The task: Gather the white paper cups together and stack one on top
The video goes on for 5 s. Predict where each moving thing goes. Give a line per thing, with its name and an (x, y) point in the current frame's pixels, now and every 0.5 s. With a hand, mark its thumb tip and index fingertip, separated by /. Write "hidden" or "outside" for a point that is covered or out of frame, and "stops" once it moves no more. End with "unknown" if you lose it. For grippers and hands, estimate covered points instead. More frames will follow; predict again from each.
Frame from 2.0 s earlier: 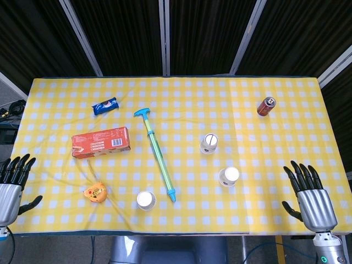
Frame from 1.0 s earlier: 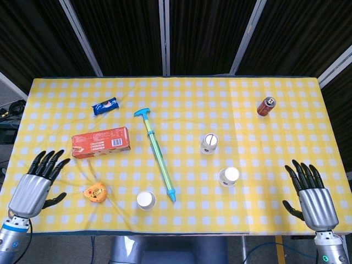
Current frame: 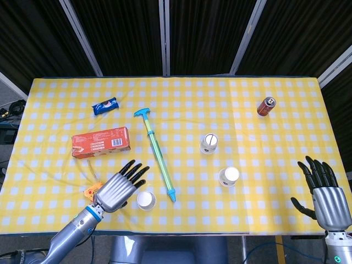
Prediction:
white paper cup: (146, 200) (146, 200) (147, 200) (150, 191) (160, 167) (173, 147) (186, 142) (190, 141) stops
left robot hand: (127, 203)/(145, 182) (135, 203)/(153, 185) (139, 203)/(156, 188) (142, 195)/(156, 179) (150, 173)/(165, 154) (165, 152)/(178, 132) (179, 144)/(193, 127) (184, 143)/(198, 129) (186, 147)/(201, 128) (187, 153)/(203, 124) (122, 162)/(133, 128)
right robot hand: (291, 198)/(298, 162) (293, 198)/(301, 161) (294, 197)/(302, 161) (295, 197)/(304, 160) (299, 195)/(310, 159) (308, 192)/(321, 156) (312, 191)/(326, 155) (312, 191)/(328, 154) (313, 191)/(327, 154) (310, 191)/(324, 155) (306, 192)/(318, 156)

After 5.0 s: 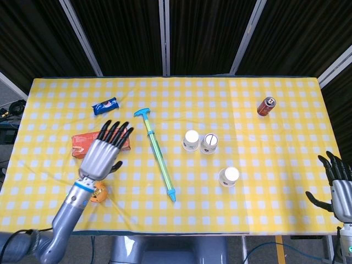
white paper cup: (229, 177) (229, 177) (229, 177) (229, 177) (229, 177) (228, 175) (222, 166) (211, 149) (207, 138) (205, 135) (203, 136)
left robot hand: (122, 162)/(133, 128) (74, 191)/(75, 156) (70, 193)/(69, 158) (69, 195)/(68, 160) (70, 195)/(69, 160) (70, 195)/(69, 160) (68, 194)/(66, 158) (65, 191)/(62, 155) (63, 188)/(59, 151) stops
right robot hand: (306, 192)/(318, 156) (290, 192)/(296, 157) (253, 189)/(252, 161) (233, 186)/(228, 162) (233, 185)/(228, 163) (232, 182)/(228, 164) (227, 173)/(223, 155) (216, 156)/(211, 137) (211, 144)/(207, 126) (209, 141)/(205, 123) (207, 142)/(202, 124)

